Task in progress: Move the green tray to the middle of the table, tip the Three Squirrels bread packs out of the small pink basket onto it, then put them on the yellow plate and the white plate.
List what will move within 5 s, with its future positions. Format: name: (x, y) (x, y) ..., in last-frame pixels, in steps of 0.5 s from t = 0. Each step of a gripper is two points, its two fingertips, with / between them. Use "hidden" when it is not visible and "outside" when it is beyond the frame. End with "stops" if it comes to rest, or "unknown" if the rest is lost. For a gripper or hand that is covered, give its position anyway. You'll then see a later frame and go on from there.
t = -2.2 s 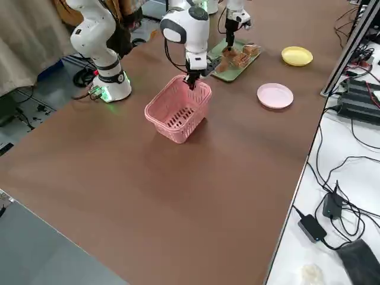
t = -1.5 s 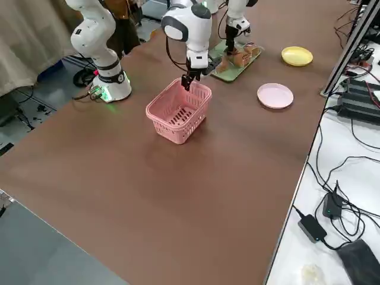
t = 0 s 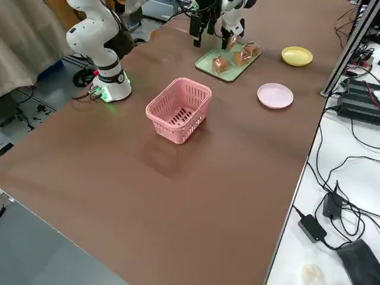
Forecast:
wrapped bread pack: (220, 64) (220, 64) (220, 64) (220, 64) (220, 64) (219, 64) (217, 64) (214, 63) (211, 62) (208, 61) (208, 61)
robot's left gripper: (223, 47)/(224, 35) (225, 40)/(226, 28) (238, 31)/(238, 20) (243, 50)/(246, 39) (238, 55)/(239, 46) (232, 66)/(233, 58) (223, 68)/(224, 59) (215, 67)/(217, 58) (212, 67)/(214, 57) (227, 52)/(229, 42) (248, 43)/(253, 33)

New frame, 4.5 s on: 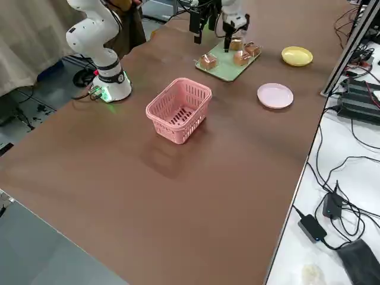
wrapped bread pack: (241, 58) (241, 58) (240, 58) (240, 58) (236, 62) (231, 66) (228, 69) (229, 69) stops
robot's left gripper: (227, 52)/(229, 42) (248, 43)/(253, 33) (244, 48)/(250, 38) (242, 51)/(249, 41) (242, 57)/(248, 47) (233, 61)/(239, 52) (228, 63)/(234, 54) (231, 67)/(236, 58) (238, 57)/(244, 48) (242, 48)/(248, 38) outside

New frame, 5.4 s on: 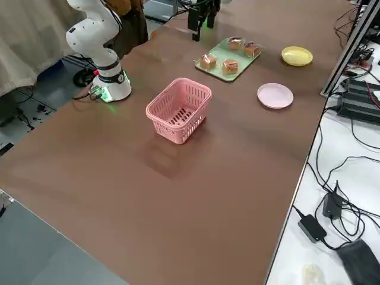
robot's left gripper: outside outside outside outside (270, 28)/(275, 22) (260, 47)/(265, 40) (255, 53)/(261, 46) (253, 54)/(259, 47) (253, 55)/(259, 48) (254, 55)/(260, 47) (256, 50)/(262, 42)
robot's right gripper: (197, 40)/(210, 28) (197, 40)/(210, 28) (197, 39)/(210, 27) (198, 38)/(210, 27) (198, 38)/(211, 26) (205, 34)/(216, 22) (228, 47)/(236, 37) (231, 63)/(236, 52) (226, 66)/(231, 55) (225, 68)/(231, 59) (230, 65)/(233, 56)

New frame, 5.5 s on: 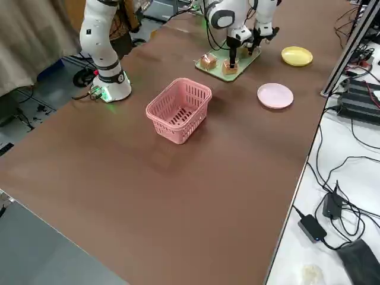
wrapped bread pack: (230, 66) (230, 66) (230, 66) (243, 65) (259, 64) (271, 73) (279, 88) (280, 91) (280, 93) stops
robot's left gripper: (251, 54)/(257, 46) (250, 55)/(257, 47) (250, 56)/(255, 49) (252, 55)/(257, 49) (255, 52)/(260, 46) (257, 48)/(262, 41) (254, 48)/(259, 41) (251, 48)/(257, 41) (246, 48)/(253, 41) (246, 48)/(253, 40) (245, 51)/(253, 44)
robot's right gripper: (232, 67)/(233, 58) (231, 70)/(230, 61) (230, 72)/(229, 64) (233, 69)/(232, 64) (255, 65)/(255, 59) (272, 79)/(272, 72) (279, 92)/(278, 87) (281, 95)/(279, 90) (281, 94)/(277, 84) (281, 86)/(278, 74) (255, 69)/(259, 58)

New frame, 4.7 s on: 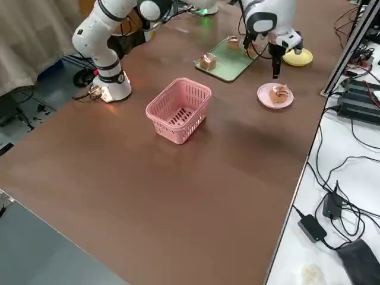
wrapped bread pack: (208, 61) (208, 61) (208, 61) (207, 62) (207, 62) (207, 62) (207, 61) (210, 61) (231, 61) (252, 63) (270, 74)
wrapped bread pack: (253, 50) (253, 50) (253, 50) (253, 50) (256, 47) (269, 32) (282, 26) (296, 32) (298, 42) (300, 50) (300, 53)
robot's left gripper: (246, 48)/(253, 40) (246, 53)/(253, 46) (246, 55)/(253, 48) (246, 56)/(253, 49) (248, 55)/(252, 51) (259, 38)/(263, 33) (278, 27)/(281, 23) (289, 37)/(293, 33) (299, 45)/(301, 41) (298, 51)/(300, 47) (297, 51)/(300, 45)
robot's right gripper: (275, 77)/(274, 65) (240, 63)/(246, 54) (218, 61)/(226, 54) (209, 65)/(216, 57) (207, 64)/(215, 56) (206, 63)/(214, 56) (205, 66)/(211, 58) (209, 65)/(213, 59) (223, 60)/(227, 56) (254, 65)/(258, 60) (274, 74)/(277, 69)

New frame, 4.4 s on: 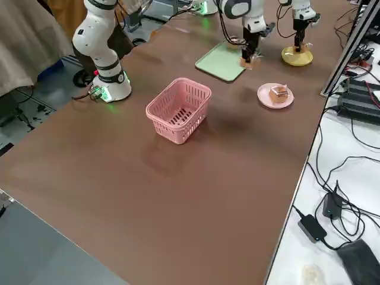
wrapped bread pack: (248, 61) (267, 72) (278, 80) (279, 84) (280, 88) stops
robot's left gripper: (298, 50)/(300, 47) (298, 51)/(300, 45) (293, 51)/(296, 44) (268, 36)/(274, 28) (234, 39)/(239, 33) (226, 37)/(231, 30) (224, 38)/(230, 31) (231, 38)/(237, 30) (235, 43)/(241, 36) (234, 44)/(240, 38) (231, 49)/(237, 42)
robot's right gripper: (248, 63)/(252, 58) (271, 72)/(274, 67) (282, 83)/(285, 78) (282, 86)/(284, 80) (281, 90)/(283, 82) (280, 91)/(284, 79) (281, 85)/(285, 73) (280, 83)/(284, 71) (274, 58)/(280, 47) (244, 40)/(254, 30) (211, 40)/(223, 30)

